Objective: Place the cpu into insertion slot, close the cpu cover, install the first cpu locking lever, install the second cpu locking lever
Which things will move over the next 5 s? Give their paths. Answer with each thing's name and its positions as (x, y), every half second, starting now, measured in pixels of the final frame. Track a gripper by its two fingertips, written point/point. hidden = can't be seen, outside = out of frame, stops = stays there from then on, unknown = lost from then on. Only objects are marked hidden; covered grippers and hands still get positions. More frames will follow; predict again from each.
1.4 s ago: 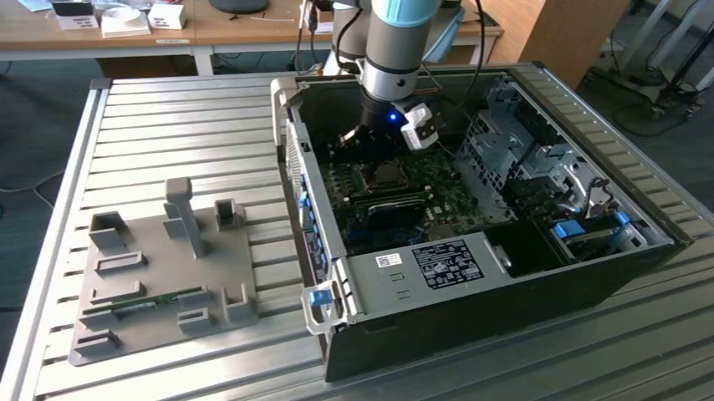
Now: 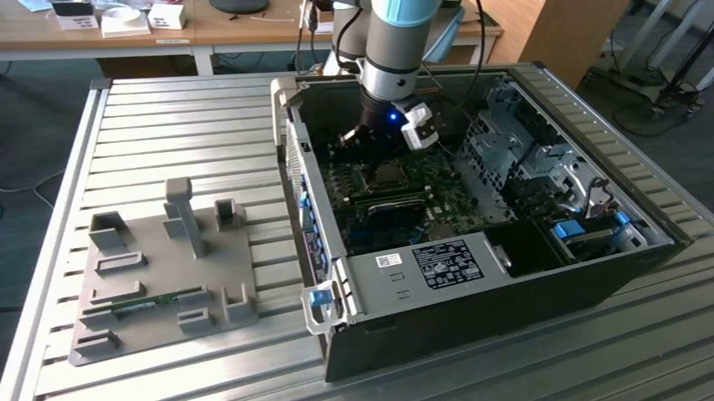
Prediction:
black robot gripper: (367, 180)/(373, 180) (368, 176)/(373, 176) (369, 172)/(374, 172) (370, 168)/(376, 168) (376, 167)/(381, 167) (381, 167)/(387, 167) (385, 166)/(391, 166) (385, 165)/(391, 165) (386, 163)/(391, 163) stops

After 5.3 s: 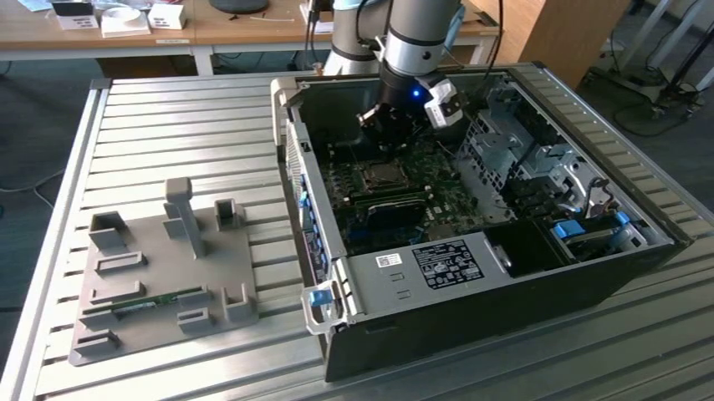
black robot gripper: (387, 157)/(393, 157) (382, 156)/(388, 156) (377, 155)/(383, 155) (372, 154)/(378, 154) (370, 152)/(375, 152) (368, 151)/(373, 151) (366, 149)/(371, 149) (363, 148)/(369, 148) (360, 149)/(366, 149) stops

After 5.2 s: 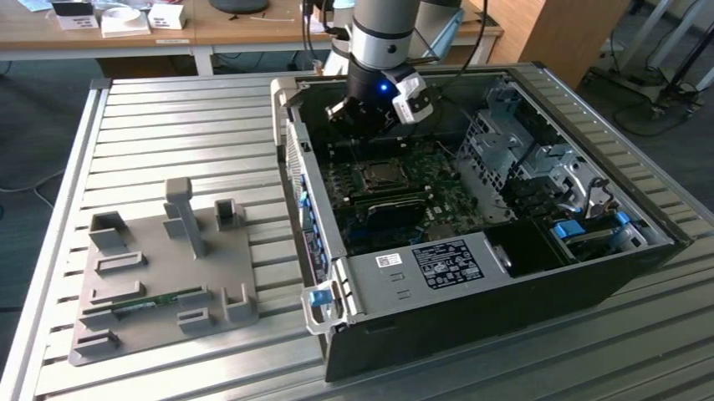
black robot gripper: (357, 150)/(363, 150) (354, 150)/(360, 150) (349, 151)/(355, 151) (344, 151)/(349, 151) stops

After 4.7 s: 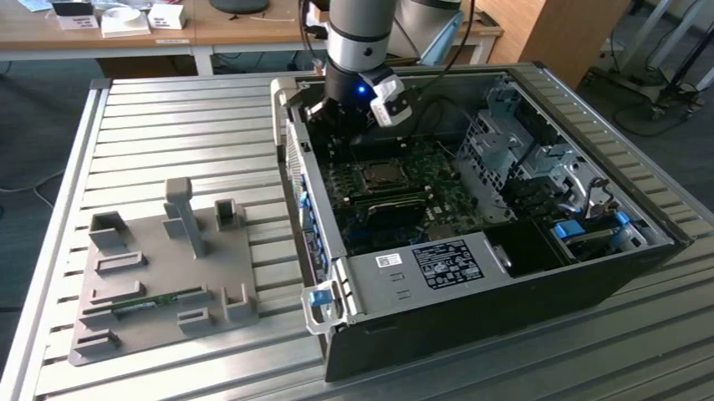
metal CPU locking lever: (351, 151) (351, 151) (351, 151) (351, 151) (351, 151) (351, 151) (352, 151) (355, 149) (361, 148) (372, 152) (373, 152)
black robot gripper: (338, 151)/(344, 151) (338, 151)/(344, 151) (338, 151)/(343, 151) (337, 149)/(343, 149) (337, 148)/(343, 148) (336, 146)/(342, 146) (339, 145)/(345, 145) (346, 144)/(351, 144) (355, 143)/(361, 143) (361, 143)/(366, 143) (363, 143)/(368, 143)

